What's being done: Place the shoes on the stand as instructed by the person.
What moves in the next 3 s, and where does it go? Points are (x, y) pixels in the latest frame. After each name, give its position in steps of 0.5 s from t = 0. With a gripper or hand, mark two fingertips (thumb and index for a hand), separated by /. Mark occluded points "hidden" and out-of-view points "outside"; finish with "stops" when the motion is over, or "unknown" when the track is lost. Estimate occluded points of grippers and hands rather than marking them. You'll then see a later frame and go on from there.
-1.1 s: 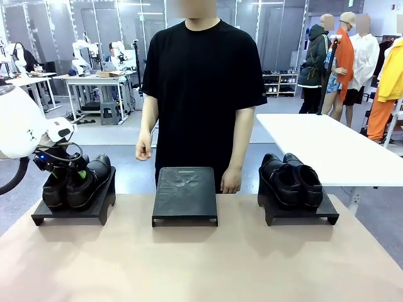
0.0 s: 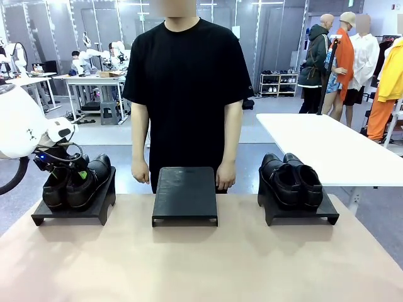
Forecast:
hand on the left: (149, 183)/(143, 182) (145, 189)/(140, 189) (141, 189)/(135, 189) (147, 188)/(142, 188) (158, 186)/(153, 187) (158, 187)/(153, 189) (154, 189)/(149, 190)
hand on the right: (217, 185)/(220, 189) (215, 184)/(219, 188) (215, 185)/(218, 188) (218, 187)/(222, 191) (231, 190)/(235, 193) (230, 191)/(235, 193) (221, 191)/(225, 194)
robot's left gripper: (84, 177)/(60, 176) (83, 175)/(59, 175) (33, 170)/(16, 182) outside outside outside outside

